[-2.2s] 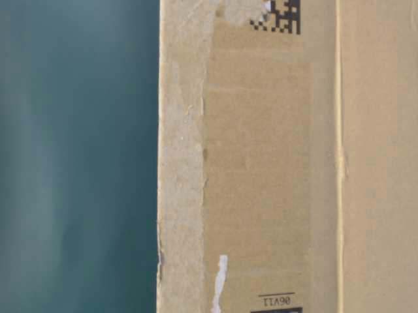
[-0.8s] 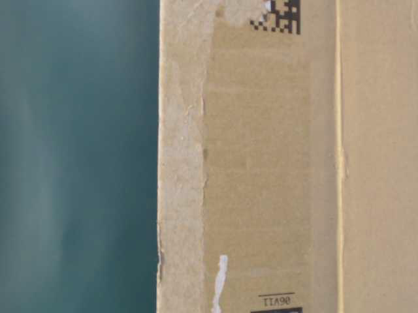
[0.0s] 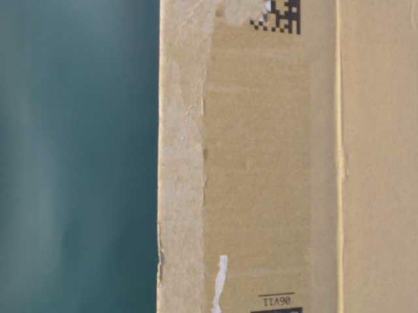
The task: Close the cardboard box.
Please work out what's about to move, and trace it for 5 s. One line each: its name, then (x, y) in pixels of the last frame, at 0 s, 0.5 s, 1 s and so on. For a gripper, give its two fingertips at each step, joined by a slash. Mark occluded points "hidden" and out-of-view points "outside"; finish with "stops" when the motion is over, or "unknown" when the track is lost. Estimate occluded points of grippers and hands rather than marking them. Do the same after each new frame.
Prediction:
cardboard box: (288, 156) (288, 156) (288, 156) (288, 156) (288, 156) (288, 156) (288, 156) (288, 156) (288, 156) (290, 156) (308, 157)
left gripper: outside outside (225, 175)/(223, 177) (235, 160)/(232, 162) (251, 134)/(248, 136) (266, 133)/(262, 132) stops

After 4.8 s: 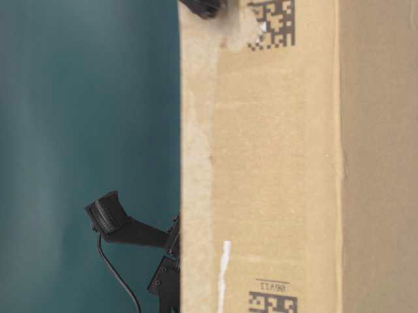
cardboard box: (299, 156) (324, 159) (324, 160) (319, 161) (319, 161) (319, 161) (315, 161) (306, 162) (311, 162) (331, 159) (340, 158)
left gripper: (266, 133)/(263, 132) (266, 133)/(263, 132) (227, 139)/(223, 137) (179, 146)/(174, 144) (207, 166)/(205, 168) (229, 183)/(229, 187) (219, 186)/(219, 190) (199, 196)/(199, 200) (208, 217)/(208, 221) (244, 237)/(245, 242) (269, 249)/(273, 255)
right gripper: (213, 15)/(206, 17) (281, 38)/(274, 40) (295, 45)/(288, 48) (295, 49)/(287, 52) (293, 50)/(286, 53) (292, 52)/(285, 54) (291, 53)/(284, 55) (290, 54)/(282, 57) (288, 56)/(281, 59) (287, 57)/(280, 60) (283, 62)/(276, 64)

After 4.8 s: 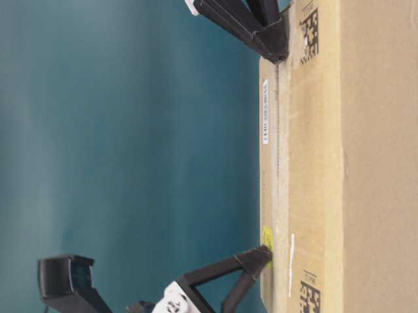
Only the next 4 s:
left gripper: (267, 248)/(270, 253) (271, 251)/(275, 257) (276, 259)/(280, 264) (258, 290)/(266, 296) (268, 290)/(277, 295) (278, 284)/(287, 290) stops

